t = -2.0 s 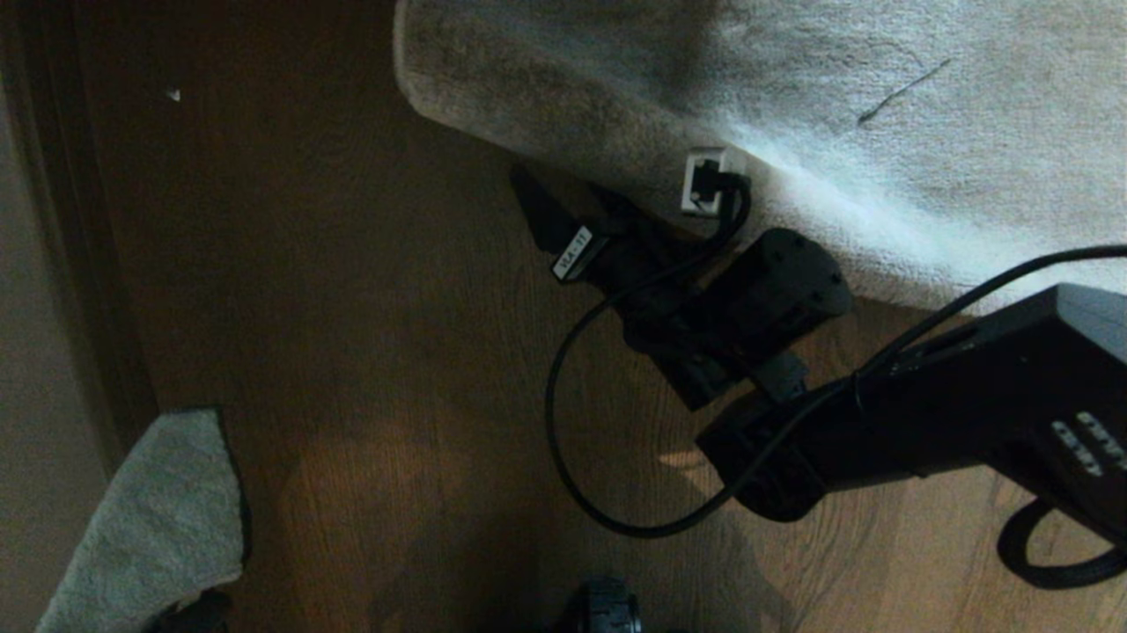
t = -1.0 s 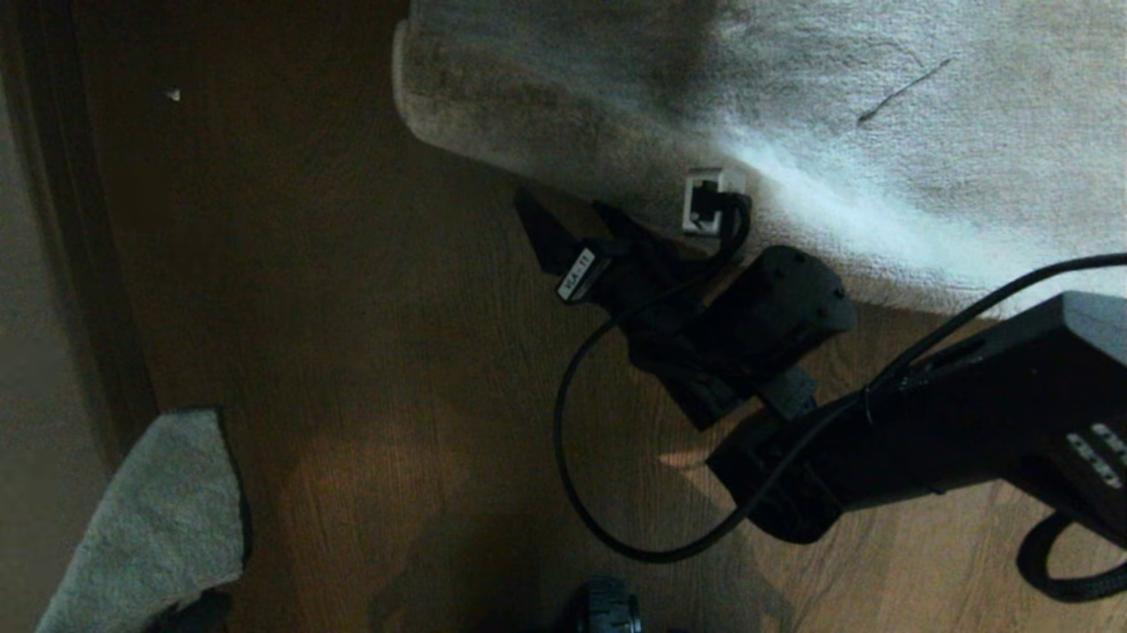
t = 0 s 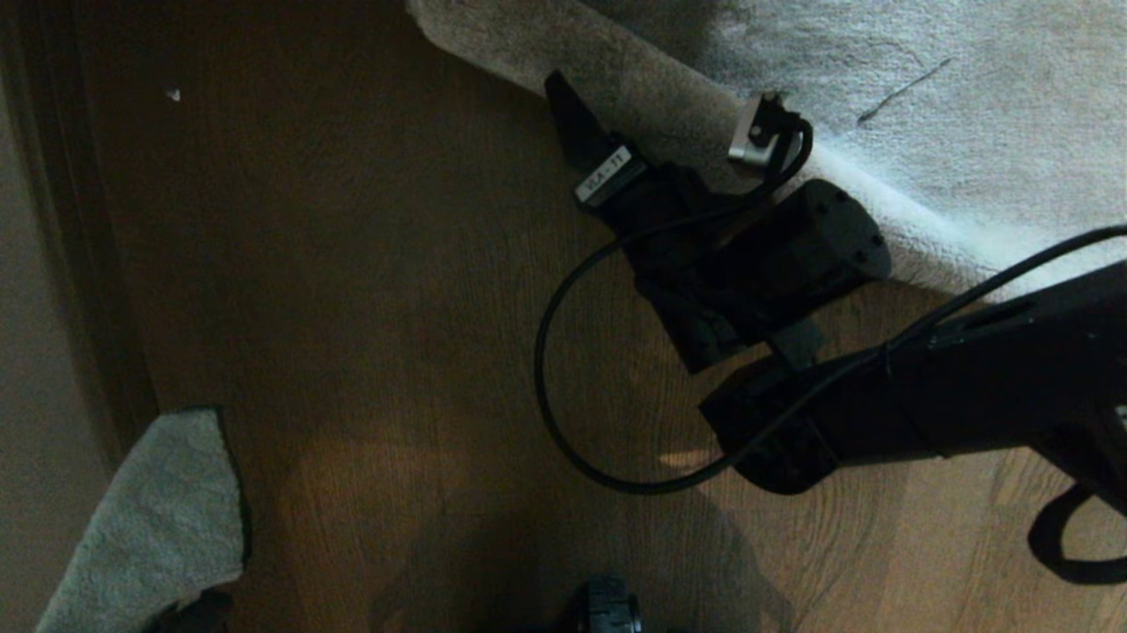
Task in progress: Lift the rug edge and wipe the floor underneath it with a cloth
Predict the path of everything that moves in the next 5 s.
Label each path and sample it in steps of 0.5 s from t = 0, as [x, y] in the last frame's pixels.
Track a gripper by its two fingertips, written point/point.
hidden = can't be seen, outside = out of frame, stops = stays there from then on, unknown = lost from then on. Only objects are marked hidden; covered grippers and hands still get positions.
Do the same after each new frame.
light grey plush rug: [836, 114] [837, 115] [812, 127] [807, 130] [814, 125] [878, 102] [833, 117] [808, 131] [801, 136] stops
robot's right gripper: [527, 79]/[596, 129] [530, 75]/[598, 127] [532, 173]/[604, 194] [546, 199]/[625, 203] [560, 171]/[638, 182] [593, 38]/[664, 82] [573, 117]/[645, 153] [570, 189]/[642, 215] [604, 216]/[675, 241] [646, 217]/[713, 243] [627, 278]/[692, 302]

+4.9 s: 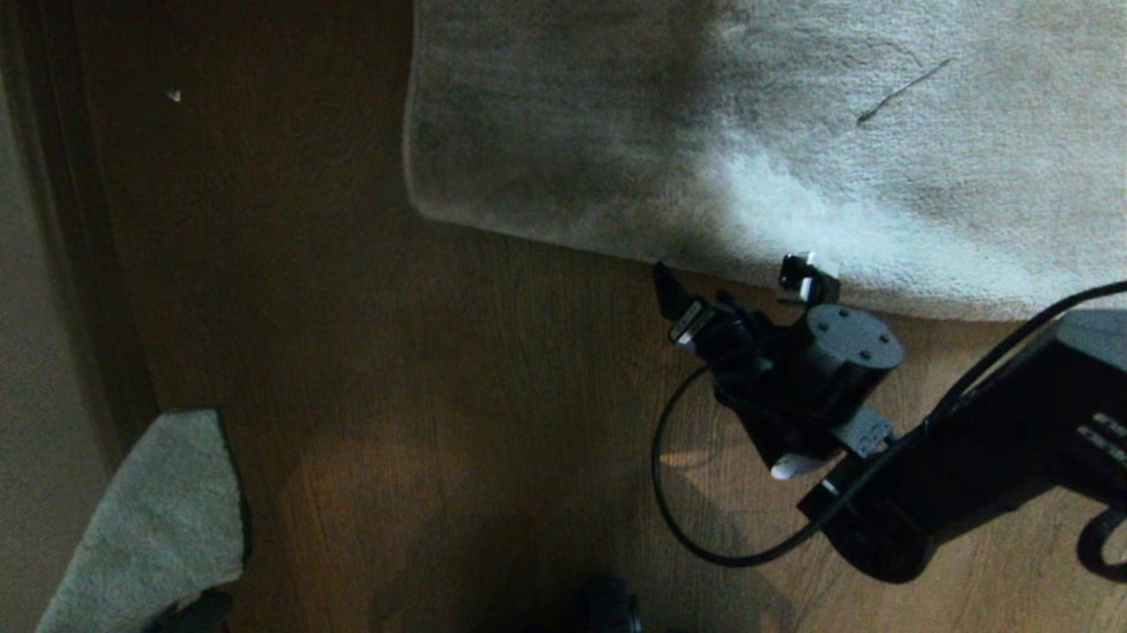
light grey plush rug: [794, 141] [794, 142] [794, 143] [794, 144] [794, 143] [803, 133] [819, 120] [834, 113] [828, 118] [804, 131] [821, 120]
robot's right gripper: [633, 269]/[698, 294] [594, 298]/[660, 321] [617, 292]/[683, 320] [639, 259]/[702, 290] [662, 280]/[728, 306] [671, 223]/[737, 256] [611, 163]/[683, 193] [581, 125]/[660, 153] [606, 156]/[681, 177] [646, 216]/[718, 233] [690, 163]/[765, 186]

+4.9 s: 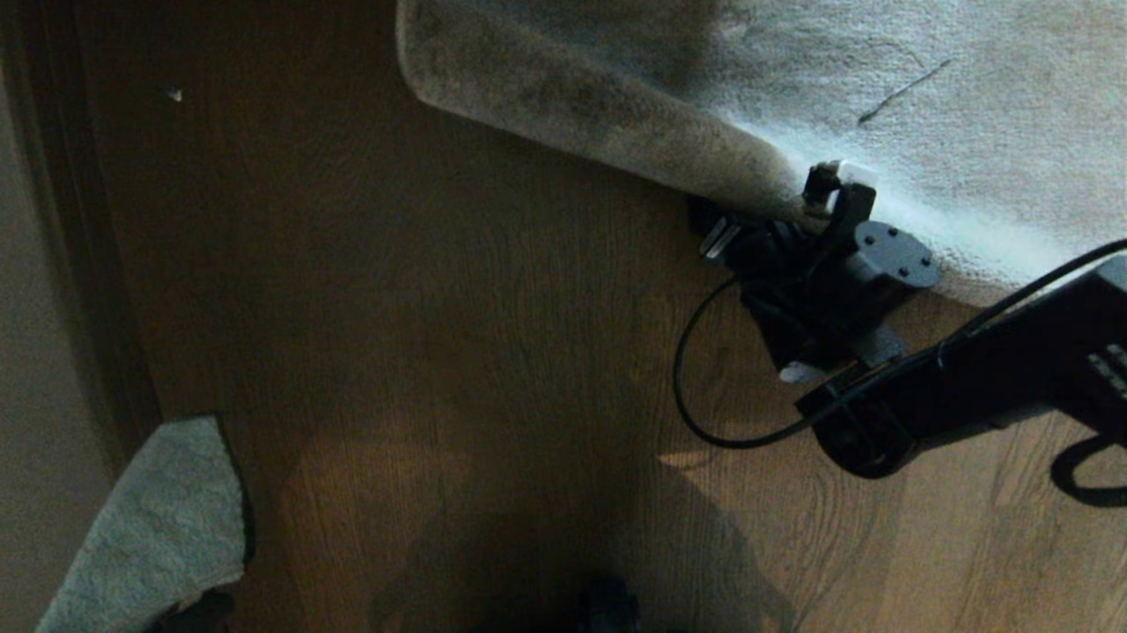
light grey plush rug: [817, 123] [843, 98] [841, 98] [827, 111] [821, 113] [820, 114] [819, 120] [825, 119] stops
robot's right gripper: [686, 175]/[760, 197] [697, 69]/[776, 95] [706, 42]/[788, 70] [660, 147]/[738, 163] [615, 133]/[689, 168] [543, 113]/[625, 150] [528, 128]/[611, 164] [560, 122]/[629, 155] [581, 129]/[616, 145] [586, 127]/[618, 143] [604, 123]/[631, 138]

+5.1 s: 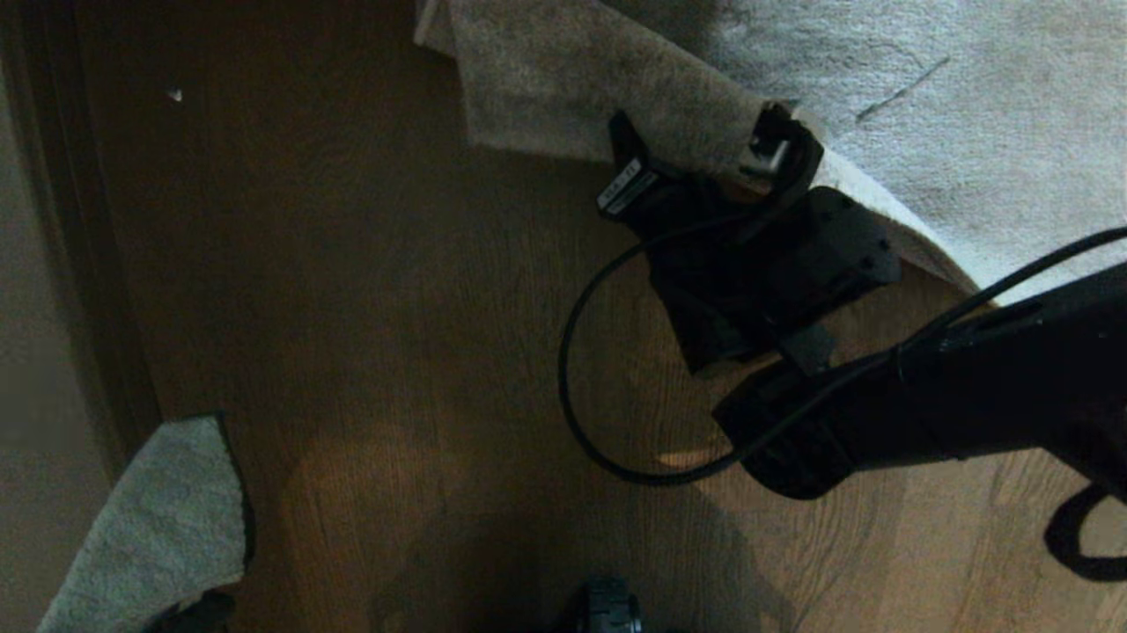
light grey plush rug: [831, 120] [839, 118] [838, 118] [845, 120] [843, 125] [861, 127] [871, 128] [875, 128] [871, 128] [857, 128] [849, 128]
robot's right gripper: [612, 122]/[638, 136] [617, 88]/[631, 98] [600, 57]/[612, 68] [633, 18]/[642, 32] [672, 69]/[680, 80] [722, 46]/[729, 57] outside outside outside [710, 24]/[717, 34] [694, 37]/[701, 47]

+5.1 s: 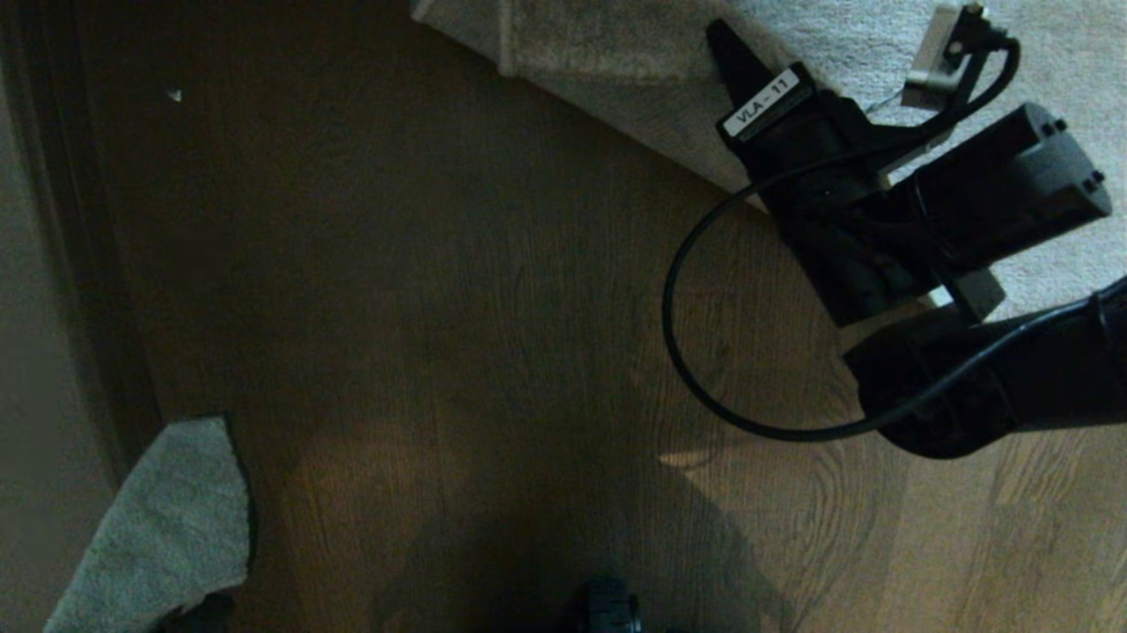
pale green cloth: [160, 542] [155, 518] [217, 474] [277, 425] [373, 366] [504, 308] [581, 334] [645, 360] [670, 368] [679, 375] [673, 366]
robot's left gripper: outside outside [107, 586]/[116, 589] [179, 531]/[186, 534] [318, 425]/[323, 428] [478, 350]/[484, 353] [572, 344]/[578, 346] [654, 439]/[662, 442] [690, 444]/[698, 447] [711, 446]/[718, 448] [685, 432]/[692, 434]
robot's right gripper: [694, 37]/[701, 47] [687, 45]/[694, 55] [689, 16]/[695, 26] outside outside outside outside [704, 5]/[710, 15] [711, 13]/[717, 22] stops

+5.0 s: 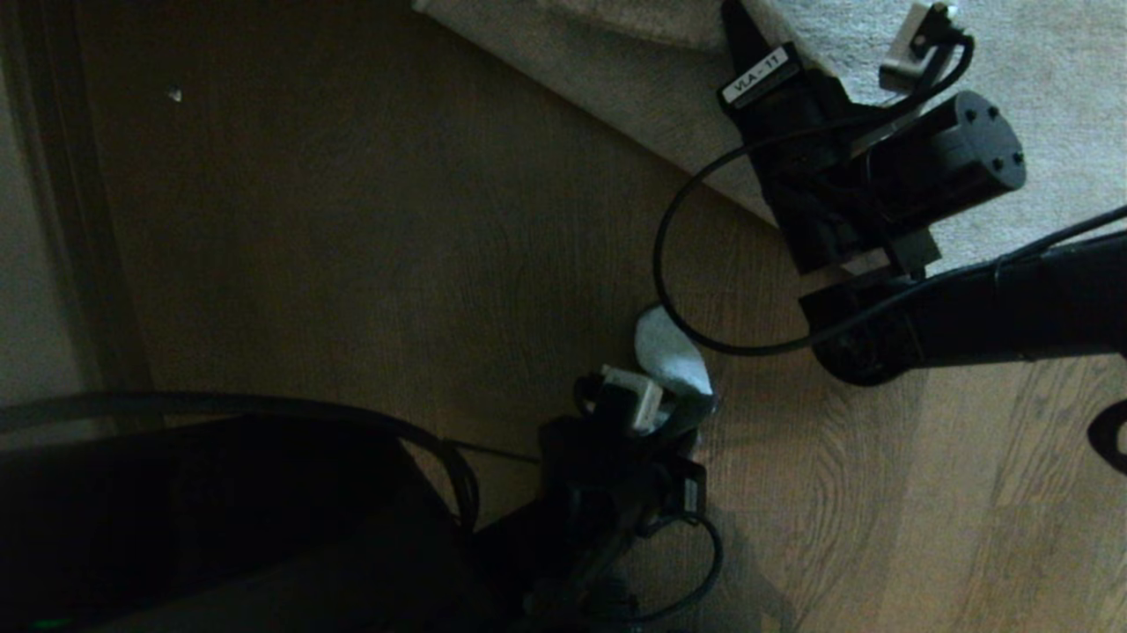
pale green cloth: [673, 366] [664, 363] [652, 359] [638, 350] [622, 338] [593, 320] [542, 287] [525, 279] [523, 290] [514, 312] [586, 344]
robot's left gripper: [685, 432]/[692, 434] [637, 399]/[642, 401] [598, 372]/[603, 372] [581, 345]/[586, 346] [568, 334]/[573, 335] [525, 315]/[530, 315] [475, 288]/[480, 287] [453, 288]/[458, 288] [472, 342]/[478, 342] [491, 376]/[497, 377] [575, 414]/[582, 415]
robot's right gripper: [717, 17]/[723, 26] [713, 21]/[720, 30] [710, 22]/[716, 30] [700, 29]/[707, 37] [696, 35]/[702, 44] [691, 41]/[697, 49] [673, 50]/[680, 57] [669, 52]/[675, 60] [664, 60]/[671, 67] stops

